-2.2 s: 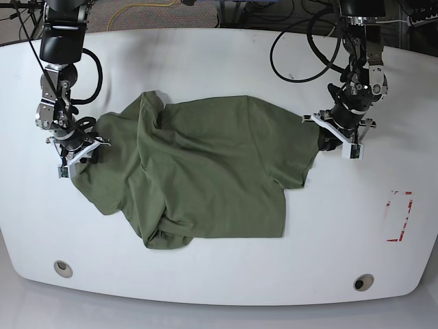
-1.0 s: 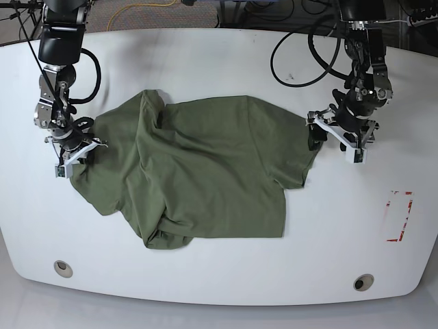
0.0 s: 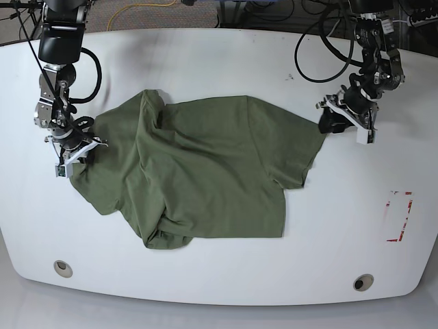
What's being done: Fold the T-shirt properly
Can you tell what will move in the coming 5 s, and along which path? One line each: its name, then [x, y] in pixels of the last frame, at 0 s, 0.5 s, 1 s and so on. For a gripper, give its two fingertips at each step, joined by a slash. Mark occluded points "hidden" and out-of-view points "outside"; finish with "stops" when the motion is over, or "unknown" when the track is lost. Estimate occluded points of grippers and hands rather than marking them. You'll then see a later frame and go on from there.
robot's left gripper: [332, 134]/[321, 134] [317, 132]/[317, 132] [316, 130]/[308, 130] [333, 127]/[326, 126] [332, 141]/[324, 141] [340, 141]/[332, 140] [339, 145]/[330, 144] [343, 148]/[327, 146] [347, 146]/[323, 145] [339, 144]/[315, 143] [330, 144]/[306, 142]
robot's right gripper: [92, 162]/[89, 161] [92, 162]/[90, 161] [92, 162]/[90, 162] [92, 161]/[91, 161] [104, 163]/[87, 161] [115, 165]/[98, 162] [113, 165]/[98, 162] [103, 162]/[102, 162] [103, 162]/[102, 162] [108, 163]/[107, 163] [108, 163]/[107, 163]

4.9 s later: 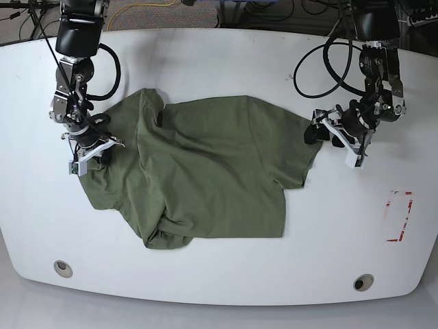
olive green T-shirt: [196, 164] [196, 164] [196, 164] [196, 164] [197, 164] [199, 166] [206, 179] [217, 210] [229, 238] [242, 263] [238, 269]
robot's left gripper: [332, 144]/[308, 142] [325, 142]/[310, 141] [311, 148]/[300, 146] [302, 145]/[296, 144] [299, 142]/[298, 141] [317, 172]/[316, 172] [319, 226]/[319, 226] [336, 299]/[335, 299] outside outside outside
robot's right gripper: [108, 163]/[107, 163] [108, 163]/[107, 163] [108, 163]/[107, 163] [108, 163]/[107, 163] [108, 163]/[107, 163] [110, 169]/[109, 168] [93, 203]/[92, 203] [69, 255]/[68, 255] [68, 322]/[67, 322] outside outside

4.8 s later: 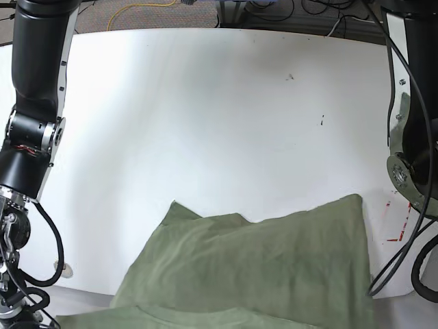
olive green T-shirt: [250, 278] [221, 256] [206, 221] [209, 180] [208, 168] [211, 164] [209, 162] stops
robot's left gripper: outside outside [341, 250]/[341, 250] [329, 174]/[328, 174] [335, 125]/[335, 125] [347, 131]/[346, 131] [355, 136]/[351, 134] [368, 152]/[346, 144] [385, 190]/[362, 183] [396, 203]/[372, 197] [406, 202]/[381, 197]
robot's right gripper: outside [59, 305]/[58, 305] [76, 233]/[75, 233] [93, 188]/[92, 188] [95, 170]/[94, 170] [95, 166]/[94, 166] [105, 160]/[81, 160] [90, 167]/[53, 161] [119, 137]/[84, 126] [133, 113]/[100, 101] [157, 95]/[122, 85]

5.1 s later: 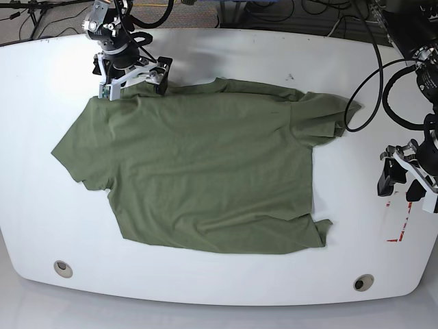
olive green T-shirt: [205, 162] [205, 162] [205, 162] [205, 161] [204, 157] [203, 145] [202, 140] [202, 140] [201, 139] [198, 139] [204, 142]
robot's left gripper: [407, 202]/[382, 197] [411, 200]/[386, 196] [409, 203]/[385, 200] [392, 209]/[369, 207] [384, 220]/[363, 220] [368, 229]/[347, 229] [340, 218]/[320, 219] [324, 208]/[304, 209] [304, 209]/[285, 210] [284, 204]/[283, 204] [296, 202]/[295, 202]
robot's right gripper: [160, 95]/[126, 87] [165, 100]/[131, 91] [174, 105]/[140, 97] [163, 103]/[152, 100] [161, 95]/[159, 94] [157, 70]/[155, 70] [158, 67]/[156, 67] [157, 68]/[155, 68] [155, 71]/[153, 71] [150, 73]/[148, 73] [150, 77]/[148, 77]

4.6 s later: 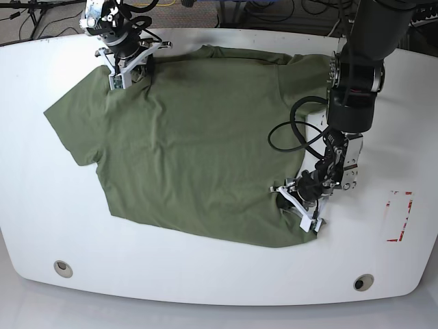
olive green T-shirt: [197, 138] [206, 143] [217, 149] [234, 166] [252, 192] [257, 224] [263, 256] [260, 267] [235, 204] [239, 167] [243, 145]
robot's left gripper: [282, 204]/[281, 204] [302, 203]/[302, 203] [338, 210]/[337, 210] [367, 228]/[366, 228] [376, 258]/[375, 258] [394, 312]/[393, 312] outside [405, 323]/[404, 323] [380, 229]/[379, 229] [383, 155]/[382, 155] [388, 114]/[387, 114]
robot's right gripper: [150, 74]/[148, 74] [149, 80]/[147, 80] [143, 107]/[141, 107] [131, 142]/[129, 142] [108, 192]/[106, 192] [79, 267]/[77, 267] outside [78, 276]/[75, 277] [94, 193]/[92, 194] [112, 134]/[110, 135] [120, 109]/[118, 109]

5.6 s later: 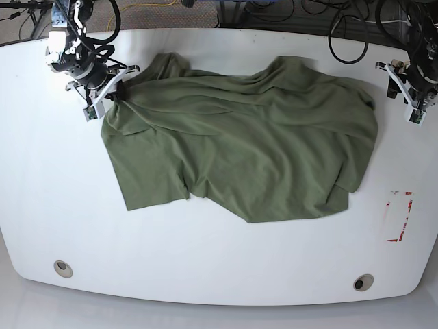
olive green T-shirt: [241, 138] [237, 138] [237, 138] [237, 138] [237, 138] [237, 138] [237, 138] [235, 138] [236, 138] [245, 144] [259, 152]
robot's left gripper: [404, 106]/[389, 99] [414, 148]/[392, 140] [403, 189]/[383, 185] [366, 199]/[348, 198] [354, 200]/[337, 200] [349, 202]/[331, 204] [339, 203]/[322, 204] [315, 202]/[313, 202] [322, 206]/[320, 206] [358, 213]/[357, 213] [383, 247]/[381, 246]
robot's right gripper: [121, 99]/[119, 99] [120, 99]/[119, 99] [120, 105]/[118, 106] [120, 108]/[118, 109] [120, 110]/[118, 110] [119, 110]/[117, 111] [119, 110]/[117, 111] [119, 113]/[117, 113] [119, 120]/[117, 120] [117, 130]/[115, 130] [102, 174]/[100, 174]

